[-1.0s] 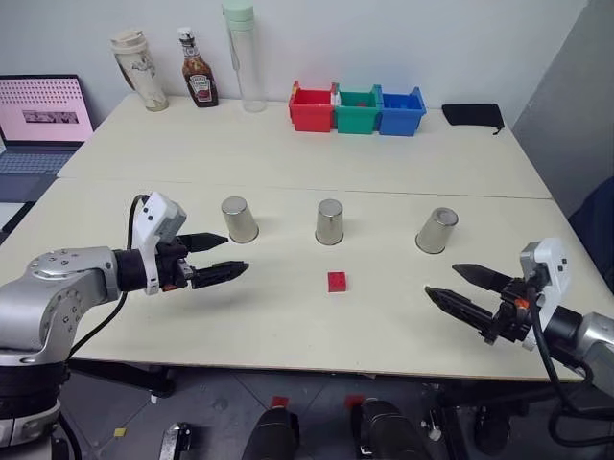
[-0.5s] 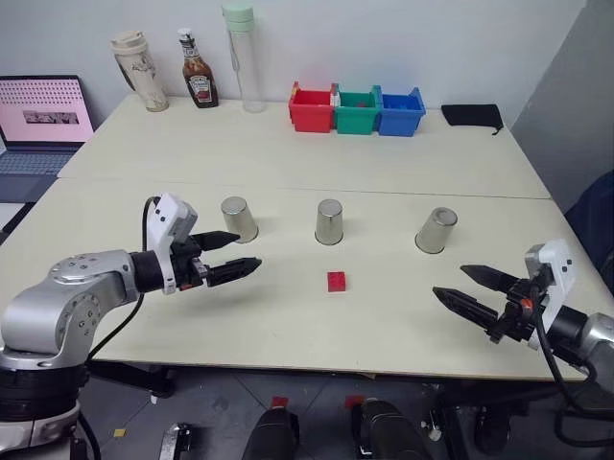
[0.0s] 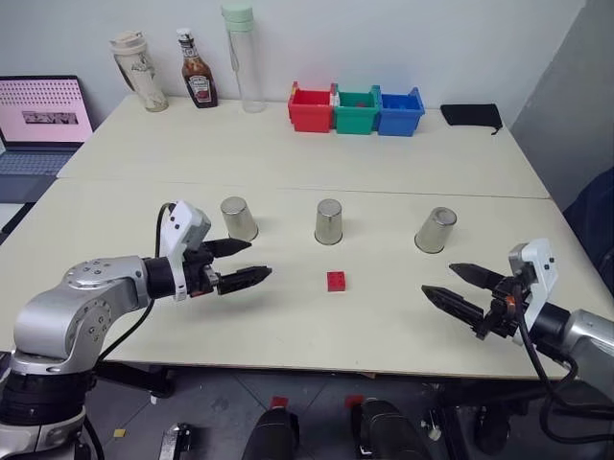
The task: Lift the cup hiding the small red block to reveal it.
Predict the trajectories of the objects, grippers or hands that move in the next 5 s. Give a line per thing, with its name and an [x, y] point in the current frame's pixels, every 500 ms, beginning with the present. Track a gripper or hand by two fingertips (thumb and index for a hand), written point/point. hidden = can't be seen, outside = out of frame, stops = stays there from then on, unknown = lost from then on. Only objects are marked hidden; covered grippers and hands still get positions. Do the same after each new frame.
steel cup: [329, 221] [329, 221] [329, 221] [341, 279] [336, 246] [334, 224] [238, 222] [248, 220] [248, 220] [248, 220] [233, 206]
steel cup: [239, 219] [239, 219] [239, 219] [239, 219] [239, 219] [239, 219] [333, 221] [342, 220] stops
left gripper: [252, 244]/[272, 270] [248, 243]/[269, 270] [234, 241]/[254, 267] [237, 241]/[257, 267] [238, 241]/[258, 267] [241, 243]/[261, 270] [224, 237]/[246, 263] [183, 232]/[217, 251] [218, 219]/[250, 233] [234, 210]/[267, 219] [221, 197]/[252, 204]
right gripper: [448, 265]/[421, 287] [450, 262]/[422, 283] [459, 268]/[431, 289] [460, 267]/[433, 287] [458, 266]/[429, 286] [455, 262]/[426, 282] [451, 259]/[423, 280] [398, 251]/[378, 284] [397, 241]/[376, 283] [407, 232]/[380, 271] [406, 230]/[378, 267]
hand on the left: outside outside outside outside outside [233, 218]/[221, 226] [323, 218]/[314, 223] [353, 73]/[341, 102] outside outside outside
hand on the right: outside outside [362, 214]/[314, 201] [360, 279]/[324, 289] [353, 256]/[321, 257] [348, 239]/[319, 236] [252, 243]/[226, 232] outside outside outside outside

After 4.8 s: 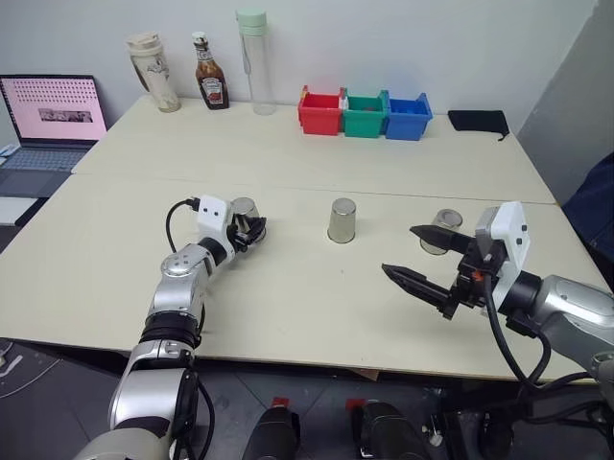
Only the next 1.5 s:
steel cup: [248, 220] [210, 185] [200, 210] [194, 219]
left gripper: [236, 212]/[266, 218] [200, 175]/[230, 181] [187, 202]/[223, 209] [177, 220]/[215, 227]
right gripper: [410, 229]/[382, 265] [401, 232]/[373, 268] [398, 226]/[370, 261] [394, 224]/[366, 259]

